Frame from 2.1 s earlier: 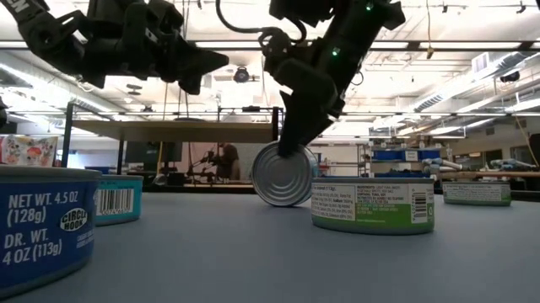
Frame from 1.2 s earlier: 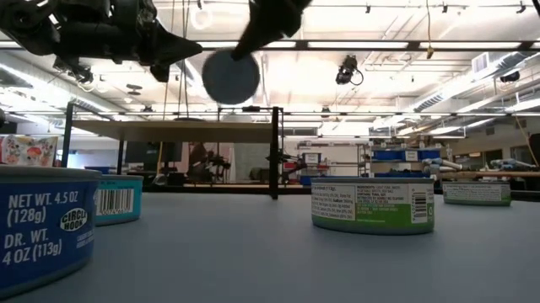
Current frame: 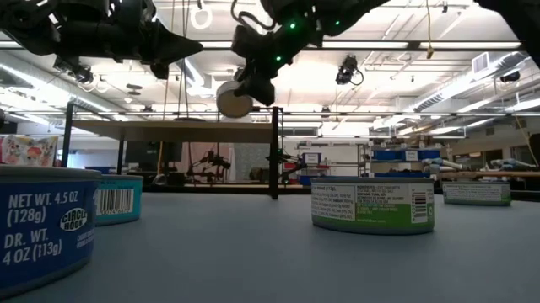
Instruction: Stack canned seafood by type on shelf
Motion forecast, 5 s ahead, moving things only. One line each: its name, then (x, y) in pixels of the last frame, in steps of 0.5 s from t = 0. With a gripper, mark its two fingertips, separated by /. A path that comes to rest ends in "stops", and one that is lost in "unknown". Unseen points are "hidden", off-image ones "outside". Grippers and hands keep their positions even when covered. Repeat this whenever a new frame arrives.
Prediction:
silver can with blue label: (235, 99) (238, 117) (241, 119) (241, 121) stops
robot's left gripper: (202, 46)/(202, 46) (202, 49)/(202, 48) (202, 49)/(202, 49) (202, 49)/(202, 49) (202, 49)/(202, 49) (202, 48)/(202, 48) (202, 44)/(202, 44) (202, 40)/(202, 40) (202, 36)/(202, 36) stops
robot's right gripper: (237, 93)/(238, 85) (237, 112)/(239, 103) (235, 108)/(241, 93) (233, 109)/(241, 97) (229, 85)/(236, 84) (243, 93)/(243, 93) (231, 79)/(231, 79) (233, 70)/(233, 70) (233, 41)/(233, 41) (239, 60)/(239, 60) (243, 98)/(243, 98)

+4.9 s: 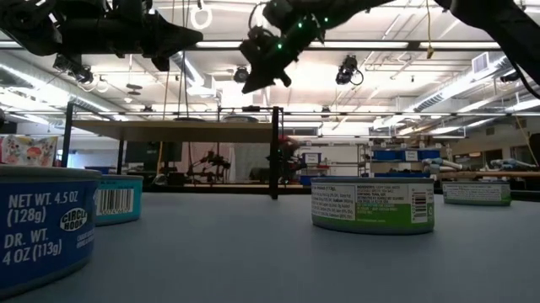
robot's left gripper: (202, 35)/(202, 35) (202, 35)/(202, 35) (202, 37)/(202, 36) (202, 37)/(202, 37) (202, 37)/(202, 37) (202, 39)/(202, 39) (202, 43)/(202, 43) (200, 36)/(200, 36) (192, 35)/(192, 35) (124, 41)/(124, 41) outside
robot's right gripper: (242, 93)/(242, 93) (244, 107)/(244, 107) (244, 123)/(244, 123) (247, 125)/(247, 125) (248, 120)/(248, 120) (229, 83)/(230, 84) (230, 68)/(230, 68) (288, 56)/(288, 56) (313, 63)/(313, 63) (316, 71)/(316, 71) (317, 77)/(317, 77)

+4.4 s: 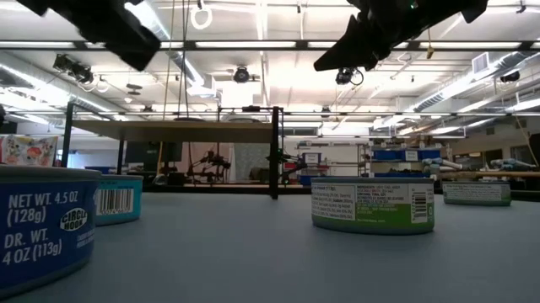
green Bumble Bee tuna can: hidden hidden hidden hidden hidden hidden (169, 194) (197, 193) stops
robot's left gripper: (144, 46)/(144, 45) outside outside outside outside (89, 177)/(89, 177) (187, 184)/(187, 184) (222, 141)/(222, 141) (201, 151)/(193, 153) (188, 173)/(175, 180) (188, 187)/(179, 194)

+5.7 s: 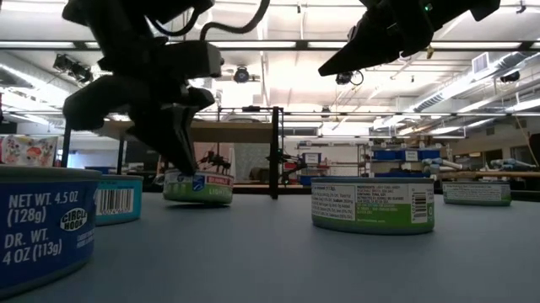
green Bumble Bee tuna can: (198, 187) (215, 176) (223, 174) (220, 180) (207, 192) (206, 192) (207, 192) (209, 190) (209, 181) (218, 173) (221, 173)
robot's left gripper: (193, 173)/(193, 173) (220, 149)/(220, 149) (231, 149)/(231, 149) (239, 132)/(239, 132) (219, 137)/(219, 137) (199, 165)/(194, 168) (189, 181)/(181, 188) (188, 184)/(187, 184) (207, 159)/(207, 159) (228, 140)/(228, 140) (236, 137)/(236, 137)
robot's right gripper: (321, 73)/(320, 73) (311, 106)/(309, 104) (271, 146)/(269, 132) (238, 170)/(239, 145) (237, 174)/(237, 158) (255, 162)/(252, 147) (255, 160)/(252, 145) (255, 159)/(252, 144) (254, 157)/(252, 139) (245, 162)/(241, 139) (235, 170)/(234, 148)

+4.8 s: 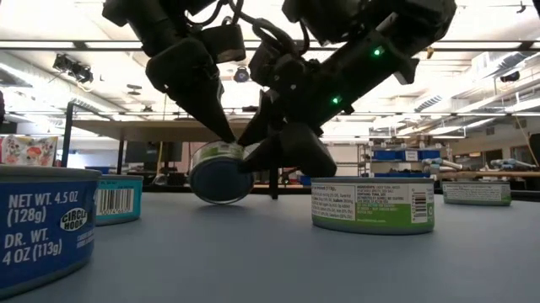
green Bumble Bee tuna can: (222, 173) (219, 173) (229, 190) (234, 191) (234, 191) (237, 191) (232, 188) (232, 175) (226, 190) stops
robot's left gripper: (233, 139)/(233, 139) (238, 135)/(238, 135) (209, 141)/(204, 146) (229, 154)/(224, 159) (227, 176)/(222, 182) (227, 187)/(225, 190) (231, 179)/(231, 179) (238, 145)/(238, 145) (240, 140)/(240, 140) (220, 153)/(218, 153) (222, 179)/(215, 185)
robot's right gripper: (241, 169)/(238, 146) (233, 168)/(232, 155) (233, 165)/(233, 158) (237, 154)/(236, 147) (243, 156)/(242, 148) (247, 153)/(246, 144) (261, 163)/(260, 147) (254, 164)/(253, 143) (248, 170)/(246, 151) (252, 178)/(249, 157) (254, 180)/(250, 159)

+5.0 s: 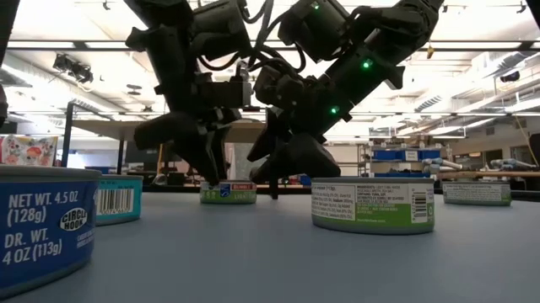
green Bumble Bee tuna can: (228, 192) (230, 192) (227, 186) (228, 177) (229, 192) (229, 192) (229, 192) (224, 192) (237, 181) (246, 175) (251, 173)
green tuna can with barcode: (373, 205) (373, 205) (373, 205) (373, 205) (373, 205) (376, 206) (389, 207) stops
robot's left gripper: (222, 179)/(215, 185) (217, 193)/(216, 194) (222, 172)/(222, 172) (229, 151)/(229, 151) (229, 146)/(229, 146) (217, 174)/(211, 178) (214, 182)/(207, 188) (216, 182)/(215, 183) (237, 160)/(237, 160) (252, 147)/(252, 147) (259, 142)/(259, 142)
robot's right gripper: (254, 180)/(250, 159) (254, 178)/(249, 158) (258, 175)/(254, 151) (249, 171)/(245, 146) (245, 171)/(244, 147) (274, 188)/(265, 163) (272, 173)/(266, 152) (270, 171)/(264, 150) (269, 172)/(261, 143) (264, 169)/(257, 140) (261, 170)/(258, 149)

